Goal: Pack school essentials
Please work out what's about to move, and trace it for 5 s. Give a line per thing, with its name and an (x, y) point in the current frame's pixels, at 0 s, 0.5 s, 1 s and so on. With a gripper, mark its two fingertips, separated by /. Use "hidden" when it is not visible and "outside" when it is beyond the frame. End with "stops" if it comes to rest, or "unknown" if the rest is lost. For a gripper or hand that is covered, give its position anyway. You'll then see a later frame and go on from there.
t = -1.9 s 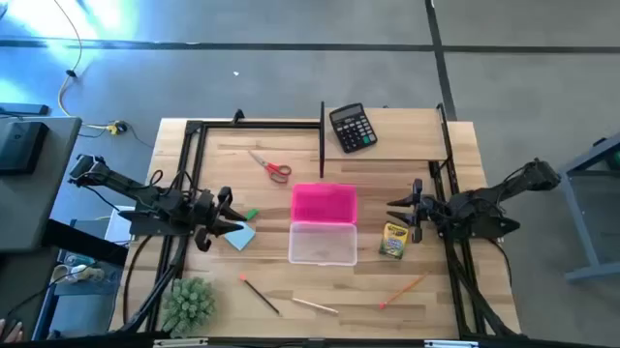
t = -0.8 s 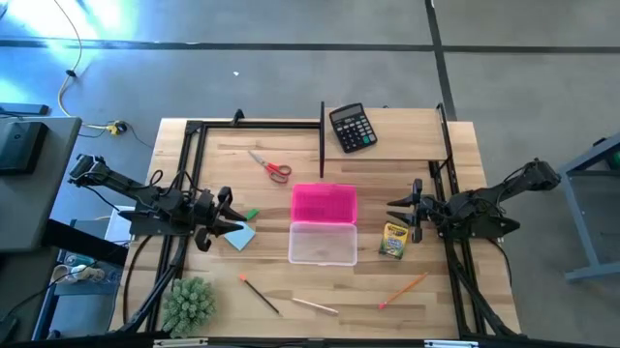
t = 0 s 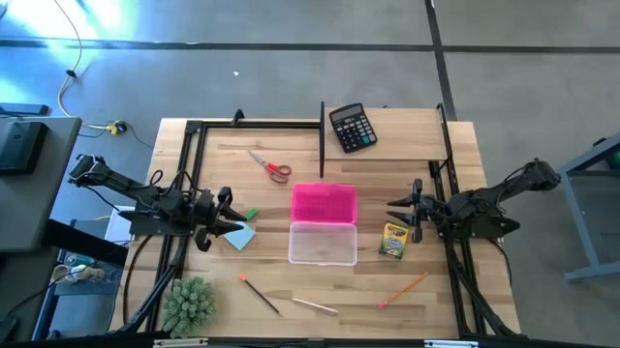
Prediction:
robot's left gripper: (247, 222)/(244, 228) (247, 222)/(244, 228) (247, 219)/(245, 226) (250, 204)/(250, 215) (248, 183)/(253, 195) (249, 193)/(254, 201) (248, 200)/(255, 207) (249, 205)/(255, 212) (249, 209)/(256, 216) stops

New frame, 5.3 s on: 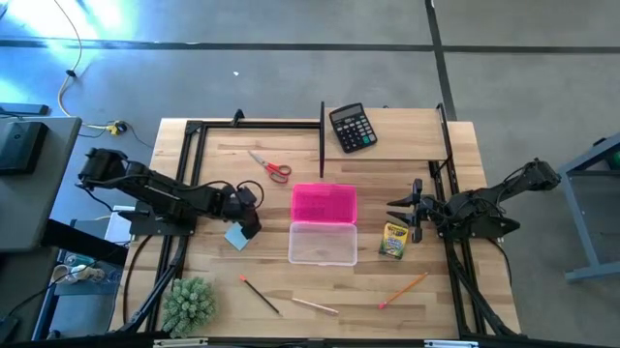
green eraser: hidden (272, 217) (292, 221) (302, 232) (304, 234) (306, 239) stops
robot's left gripper: (251, 215)/(253, 217) (274, 217)/(275, 219) (294, 221)/(295, 224) (304, 232)/(304, 235) (306, 231)/(306, 236) (309, 229)/(309, 238) (305, 222)/(305, 232) (294, 230)/(295, 239) stops
robot's right gripper: (386, 212)/(386, 205) (386, 212)/(386, 205) (386, 212)/(386, 205) (386, 212)/(386, 205) (386, 212)/(386, 205) (386, 212)/(386, 205) (385, 212)/(386, 206) (385, 212)/(386, 206) (391, 220)/(389, 213) (398, 239)/(395, 226) (398, 271)/(393, 257)

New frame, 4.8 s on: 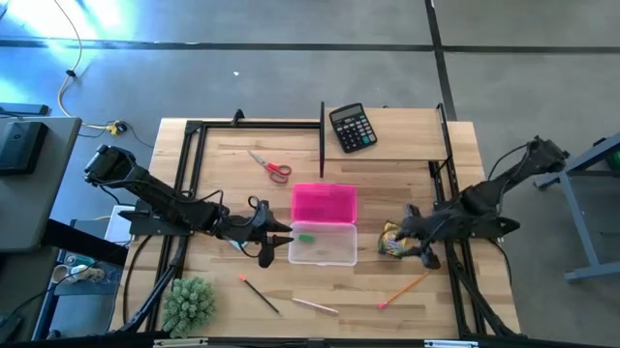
orange pencil with pink cap: (403, 291) (403, 291) (403, 291) (403, 291) (403, 291) (403, 291) (401, 292) (398, 293) (384, 283) (353, 257) (324, 229)
robot's left gripper: (293, 232)/(294, 239) (294, 231)/(295, 239) (294, 231)/(295, 239) (294, 231)/(295, 239) (294, 232)/(295, 239) (294, 233)/(295, 240) (293, 233)/(294, 241) (293, 234)/(294, 242) (291, 236)/(292, 244) (286, 235)/(287, 243) (280, 225)/(283, 233)
robot's right gripper: (398, 257)/(394, 244) (398, 286)/(392, 271) (395, 306)/(388, 292) (394, 306)/(389, 295) (395, 303)/(392, 295) (395, 300)/(392, 293) (393, 299)/(392, 296) (391, 299)/(391, 298) (374, 297)/(374, 297) (335, 267)/(335, 266) (309, 235)/(309, 234)

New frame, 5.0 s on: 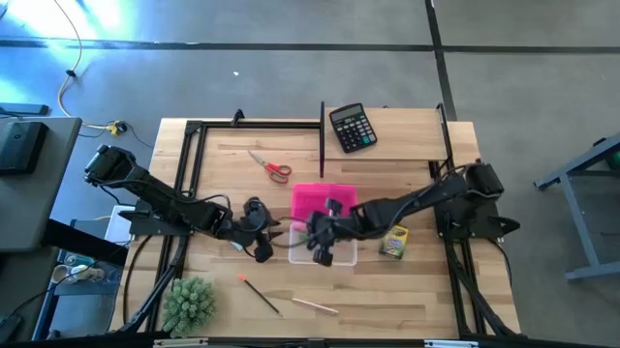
orange pencil with pink cap: (324, 229) (326, 234) (328, 242) (328, 244) (323, 251) stops
robot's left gripper: (280, 225)/(283, 233) (279, 224)/(281, 231) (279, 226)/(281, 234) (279, 227)/(281, 235) (279, 226)/(281, 236) (278, 244)/(278, 258) (276, 269)/(271, 284) (264, 281)/(260, 296) (260, 284)/(256, 299) stops
robot's right gripper: (309, 235)/(309, 234) (312, 240)/(313, 239) (315, 245)/(315, 244) (314, 248)/(315, 240) (318, 232)/(319, 223) (325, 225)/(326, 217) (327, 221)/(328, 213) stops

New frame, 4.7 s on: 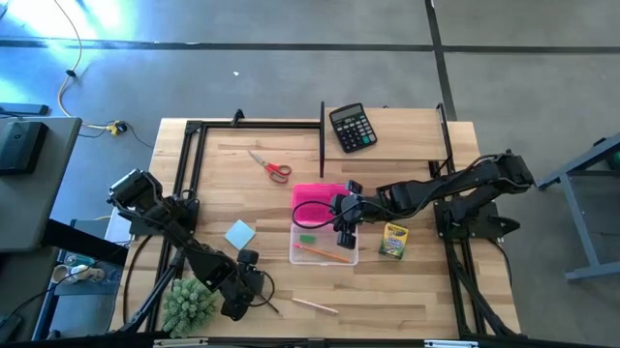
black pencil with orange cap: (261, 295) (261, 295) (261, 294) (261, 293) (259, 294) (273, 279) (302, 250) (316, 239) (318, 241) stops
robot's left gripper: (255, 284)/(251, 296) (257, 285)/(253, 295) (258, 284)/(255, 292) (257, 289)/(256, 290) (254, 292)/(254, 292) (265, 282)/(265, 282) (303, 248)/(303, 248) (315, 241)/(315, 241) (314, 243)/(314, 244) (314, 240)/(314, 246) (312, 237)/(311, 245)
robot's right gripper: (327, 221)/(329, 213) (327, 219)/(329, 211) (327, 219)/(329, 211) (327, 219)/(329, 211) (327, 220)/(329, 211) (328, 215)/(330, 207) (338, 192)/(341, 184) (343, 187)/(346, 179) (345, 187)/(348, 180) (346, 188)/(350, 181) (347, 206)/(350, 198)

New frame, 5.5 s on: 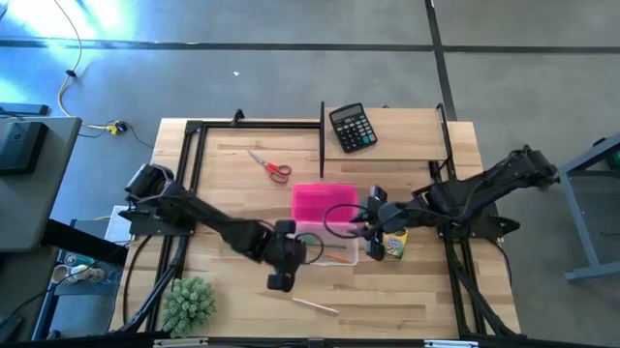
robot's left gripper: (297, 254)/(297, 262) (280, 268)/(280, 275) (275, 270)/(275, 278) (277, 253)/(277, 260) (276, 256)/(275, 264) (278, 257)/(278, 265) (275, 267)/(274, 275) (272, 274)/(271, 282) stops
robot's right gripper: (349, 232)/(350, 223) (341, 258)/(342, 243) (335, 272)/(335, 257) (339, 289)/(339, 275) (338, 313)/(337, 299) (339, 316)/(337, 302) (329, 314)/(328, 300) (333, 320)/(332, 306) (337, 317)/(336, 305) (339, 310)/(339, 300) (339, 307)/(338, 298)

